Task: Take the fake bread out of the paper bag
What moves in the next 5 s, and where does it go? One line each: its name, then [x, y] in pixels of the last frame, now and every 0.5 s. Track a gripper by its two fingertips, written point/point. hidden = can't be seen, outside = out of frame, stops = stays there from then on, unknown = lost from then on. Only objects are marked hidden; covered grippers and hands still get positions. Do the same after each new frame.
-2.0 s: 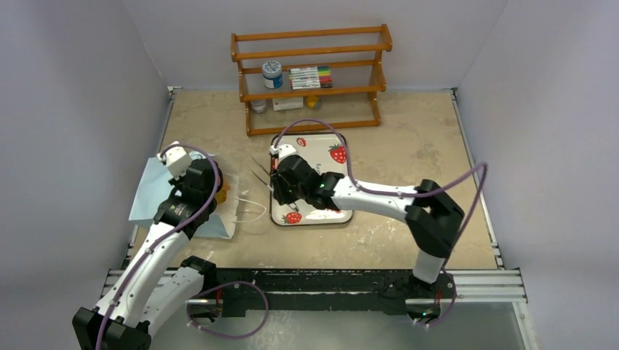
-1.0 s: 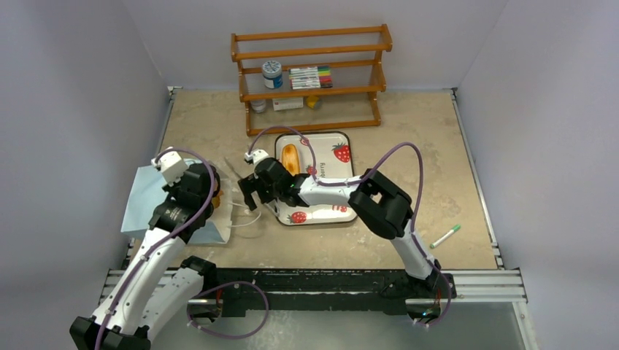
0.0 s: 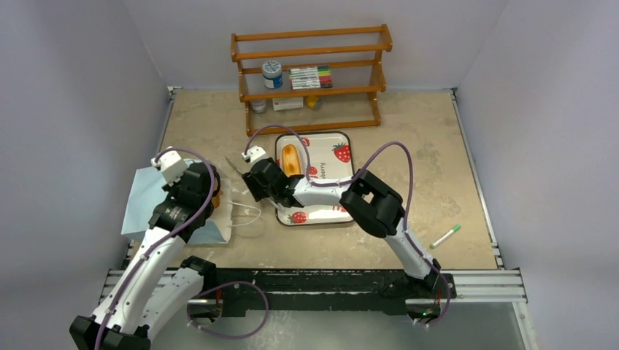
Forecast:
light blue paper bag: [179, 203] [179, 203] [180, 203] [181, 203] [185, 199] [188, 197] [190, 195] stops
metal tongs: [252, 185] [265, 186] [278, 191] [283, 187] [280, 203] [275, 211] [273, 215] [271, 216] [270, 211] [268, 206] [263, 201]
bread slice: [206, 195] [206, 195] [206, 195] [207, 195] [213, 192] [217, 189] [219, 187] [220, 187] [221, 186] [222, 185] [225, 184]
robot's left gripper: [188, 186]/[189, 185] [187, 184]/[188, 184] [185, 184]/[186, 183] [188, 184]/[189, 183] [193, 178]/[194, 178] [196, 178]/[197, 177] [198, 175]/[199, 174] stops
robot's right gripper: [255, 189]/[269, 179] [270, 200]/[280, 191] [276, 197]/[279, 194] [280, 193]/[284, 189] [279, 212]/[284, 207] [273, 219]/[278, 214] [272, 225]/[278, 219] [271, 226]/[276, 220] [269, 218]/[275, 212] [264, 214]/[271, 208] [260, 210]/[266, 206]

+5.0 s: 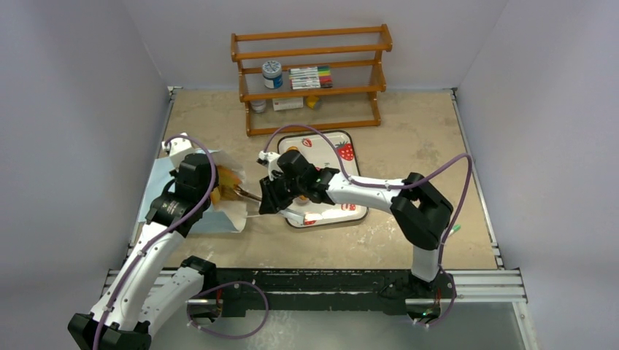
light blue paper bag: [192, 192] [193, 191] [194, 188] [195, 188] [197, 187] [198, 186] [200, 184] [202, 183] [203, 182] [206, 181] [215, 179]
metal tongs: [263, 201] [269, 199] [280, 199] [300, 191] [327, 182] [341, 183] [340, 188] [340, 191] [340, 178] [338, 162] [321, 171]
bread slice: [225, 184] [229, 178] [238, 172] [267, 155] [306, 143] [329, 151] [329, 158] [326, 163] [330, 168] [336, 172] hidden
orange bagel: hidden hidden hidden hidden hidden [216, 176] [219, 175] [220, 174] [221, 174] [224, 173] [233, 175]
robot's left gripper: [201, 175]/[202, 175] [203, 171]/[203, 170] [205, 167]/[205, 166] [204, 164]/[205, 164] [207, 163]/[207, 163] [208, 163]/[209, 163] [209, 161]/[210, 160] [211, 160]/[211, 159] [211, 159]/[212, 158] [212, 158]/[213, 158] [221, 160]/[222, 159]
robot's right gripper: [261, 210]/[266, 206] [265, 207]/[269, 204] [277, 207]/[282, 204] [293, 199]/[298, 196] [330, 180]/[337, 180] [333, 190]/[341, 190] [330, 191]/[340, 192] [331, 192]/[342, 193] [333, 174]/[344, 176] [333, 161]/[344, 161] [312, 175]/[322, 173]

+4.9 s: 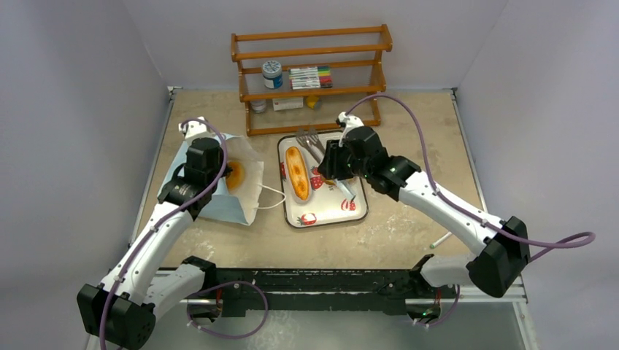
light blue paper bag: [215, 178] [216, 180] [216, 180] [217, 180] [217, 180] [217, 180] [217, 180] [215, 180] [208, 179] stops
metal tongs: [326, 165] [304, 186] [289, 201] [282, 203] [279, 195] [275, 194] [273, 193] [271, 190] [283, 191] [308, 188] [334, 177]
orange bagel: [232, 174] [234, 175] [234, 175] [236, 175] [237, 174] [237, 174] [237, 173] [236, 172] [242, 171] [271, 159] [311, 142]
robot's left gripper: [220, 159]/[221, 158] [223, 161]/[224, 161] [225, 162]/[226, 162] [226, 162]/[227, 161] [229, 164]/[230, 164] [231, 164]/[232, 164] [232, 165]/[233, 165] [233, 164]/[233, 163] [223, 160]/[224, 159] stops
robot's right gripper: [319, 169]/[329, 167] [301, 189]/[310, 185] [282, 209]/[290, 205] [279, 214]/[288, 211] [274, 199]/[283, 198] [272, 200]/[281, 199] [268, 201]/[277, 201] [268, 199]/[270, 199] [276, 196]/[279, 195] [301, 200]/[305, 199] [332, 178]/[336, 179]

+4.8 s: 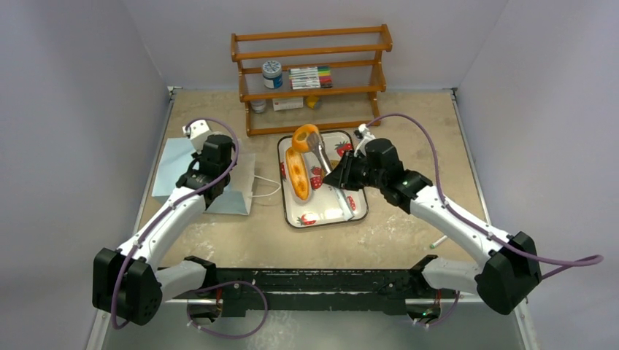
light blue paper bag: [204, 176] [206, 176] [207, 176] [208, 175] [208, 175] [208, 175] [212, 176] [221, 178] [223, 178] stops
metal tongs: [331, 176] [339, 178] [339, 178] [342, 178] [343, 181] [346, 178] [342, 175] [307, 186] [287, 210] [281, 206] [275, 202]
orange bagel: [306, 138] [322, 149] stops
robot's left gripper: [220, 157]/[220, 157] [220, 156]/[221, 156] [222, 156]/[222, 156] [222, 155]/[223, 154] [221, 155]/[222, 155] [221, 155]/[222, 155] [224, 156]/[225, 155] [231, 158]/[231, 158] [234, 161]/[235, 161] stops
robot's right gripper: [325, 180]/[329, 180] [332, 182]/[336, 183] [331, 180]/[338, 182] [333, 179]/[342, 182] [337, 184]/[346, 188] [341, 181]/[349, 185] [332, 178]/[340, 180] [302, 194]/[309, 192] [284, 218]/[290, 215] [280, 219]/[287, 219] [270, 205]/[276, 206]

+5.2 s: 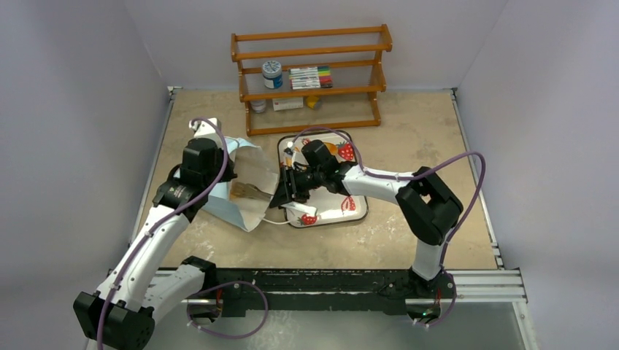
light blue paper bag: [227, 182] [227, 181] [226, 181] [226, 181] [226, 181] [224, 181] [219, 180] [219, 182] [216, 182] [204, 180] [202, 176]
metal tongs: [273, 200] [271, 198] [270, 200] [272, 205] [272, 205] [268, 205] [262, 208] [264, 211] [275, 210] [293, 202] [322, 195]
pinkish round bun: [233, 189] [233, 189] [233, 189] [233, 189] [231, 189] hidden hidden hidden [238, 183] [255, 165] [295, 151]
robot's left gripper: [232, 163]/[233, 163] [232, 163]/[233, 163] [232, 165]/[233, 165] [232, 163]/[233, 163] [235, 163]/[236, 163] [239, 166]/[239, 166] [240, 171]/[241, 172] [235, 168]/[235, 168] [222, 161]/[223, 161] [214, 157]/[215, 157] [212, 153]/[213, 153]
robot's right gripper: [271, 206]/[278, 206] [270, 205]/[278, 206] [267, 208]/[276, 210] [269, 213]/[278, 215] [269, 213]/[278, 216] [263, 214]/[272, 217] [255, 217]/[263, 219] [260, 221]/[261, 221] [272, 220]/[273, 220] [290, 209]/[292, 209] [318, 194]/[319, 195]

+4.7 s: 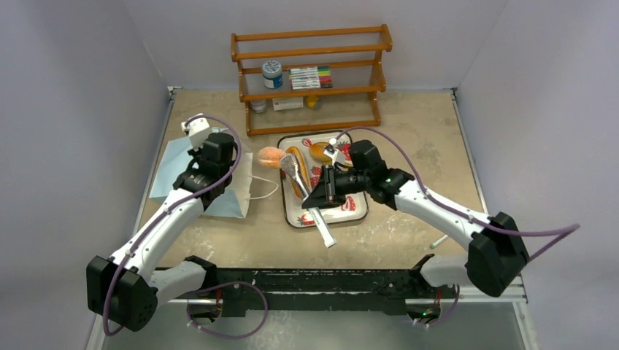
light blue paper bag: [201, 177] [203, 175] [208, 173] [208, 173] [208, 173] [215, 172] [220, 176] stops
metal tongs: [307, 200] [334, 191] [337, 209] [339, 215] [342, 216] [341, 205] [316, 201] [292, 209] [274, 215] [260, 207] [253, 199]
pinkish round bun: [272, 157] [314, 147] [317, 163] [316, 167] [317, 170] [317, 171] [317, 171] hidden hidden hidden hidden
robot's left gripper: [212, 154]/[212, 153] [213, 152]/[214, 152] [217, 150]/[218, 149] [217, 150]/[218, 149] [217, 150]/[218, 149] [221, 150]/[222, 149] [232, 158]/[233, 158] [237, 161]/[238, 161] [236, 164]/[237, 164] stops
robot's right gripper: [304, 206]/[306, 207] [327, 196]/[329, 198] [329, 213]/[333, 216] [331, 218]/[336, 222] [335, 219]/[339, 223] [334, 209]/[339, 212] [320, 195]/[325, 196] [286, 220]/[291, 220] [268, 222]/[273, 222] [255, 213]/[260, 214] [252, 211]/[259, 212]

